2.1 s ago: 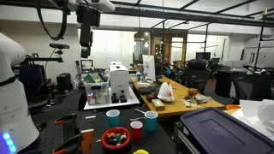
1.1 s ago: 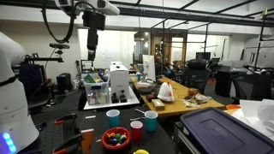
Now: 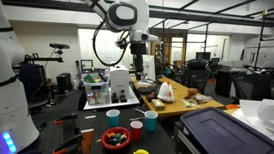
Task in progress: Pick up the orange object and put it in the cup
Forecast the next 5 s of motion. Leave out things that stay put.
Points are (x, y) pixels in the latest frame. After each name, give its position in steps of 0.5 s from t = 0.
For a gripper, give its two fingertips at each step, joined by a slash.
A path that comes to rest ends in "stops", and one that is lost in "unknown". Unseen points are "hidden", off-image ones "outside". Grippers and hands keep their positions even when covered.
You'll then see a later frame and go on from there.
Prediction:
gripper: (139, 80)/(137, 76) (154, 88)/(154, 84) (172, 95)/(172, 90) (194, 107)/(195, 99) (210, 132)/(213, 120) outside/(225, 141) outside/(221, 152) outside outside outside outside

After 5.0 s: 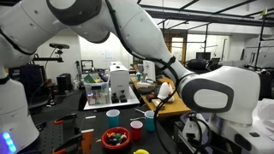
orange block: hidden hidden hidden hidden hidden (202, 145) (171, 118) (150, 107) (142, 103) (141, 101) (144, 99)
gripper: outside outside outside outside outside outside/(206, 150) (171, 125)/(169, 119) (153, 113)/(151, 109) (144, 108)/(142, 105) (143, 105)/(141, 102) (147, 102)/(145, 100)

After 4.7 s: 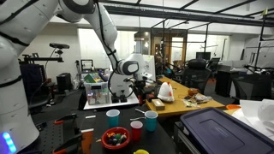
orange block: (142, 100) (145, 99) (150, 99) (152, 100) (153, 101) (154, 102) (152, 109) (151, 117) stops
gripper: (144, 103)/(142, 100) (149, 102)/(147, 99) (153, 102)/(151, 100) (157, 102)/(154, 100) (157, 103)/(155, 101) (158, 104)/(156, 102) (158, 106)/(154, 102) (156, 107)/(152, 103) (152, 101)/(147, 99) (150, 90)/(143, 89) (140, 77)/(134, 75)

